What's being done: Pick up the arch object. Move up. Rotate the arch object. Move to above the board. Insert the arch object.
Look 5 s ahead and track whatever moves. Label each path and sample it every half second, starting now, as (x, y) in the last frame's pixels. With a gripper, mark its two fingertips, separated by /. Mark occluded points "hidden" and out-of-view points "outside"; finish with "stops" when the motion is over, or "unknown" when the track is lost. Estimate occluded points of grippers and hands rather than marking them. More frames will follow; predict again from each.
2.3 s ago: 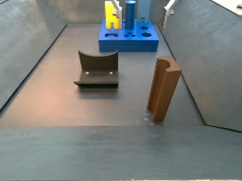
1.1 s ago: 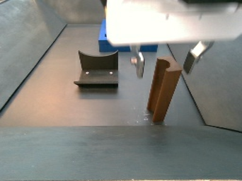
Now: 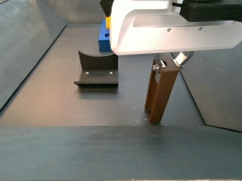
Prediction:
brown arch block: (161, 90) (160, 87) (159, 82) (161, 52) (158, 21) (154, 8) (154, 18) (153, 27) (152, 37) (150, 48) (150, 51)
gripper: (156, 81)/(174, 79) (154, 79)/(172, 77) (155, 71)/(173, 70) (156, 41)/(175, 40) (153, 15)/(170, 15) outside outside (152, 3)/(167, 3) (148, 27)/(162, 27) (140, 43)/(164, 43) (138, 29)/(169, 29)

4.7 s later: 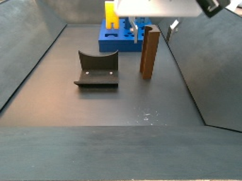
brown arch block: (150, 51) (150, 51) (150, 51) (150, 51) (150, 51) (150, 51) (150, 51) (150, 51) (149, 52) (150, 31) (151, 12)
gripper: (137, 41)/(166, 41) (140, 18)/(172, 19) (141, 15)/(174, 19) (143, 13)/(173, 20) (146, 12)/(170, 22) (150, 12)/(165, 23) (154, 12)/(161, 23) (152, 28)/(158, 42) (151, 42)/(153, 48) (152, 23)/(154, 28) outside

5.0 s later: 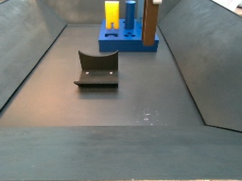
brown arch block: (151, 12) (152, 4) (143, 1) hidden hidden hidden hidden (121, 1) (118, 3) (114, 6) (112, 12)
gripper: outside outside outside outside outside outside outside outside outside outside (108, 4)/(118, 5)

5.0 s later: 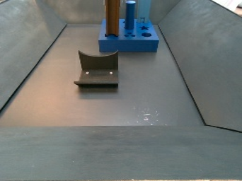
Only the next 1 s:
brown arch block: (112, 12) (112, 12) (109, 21)
gripper: (108, 4)/(118, 5) (107, 5)/(117, 6) (104, 13)/(114, 14)

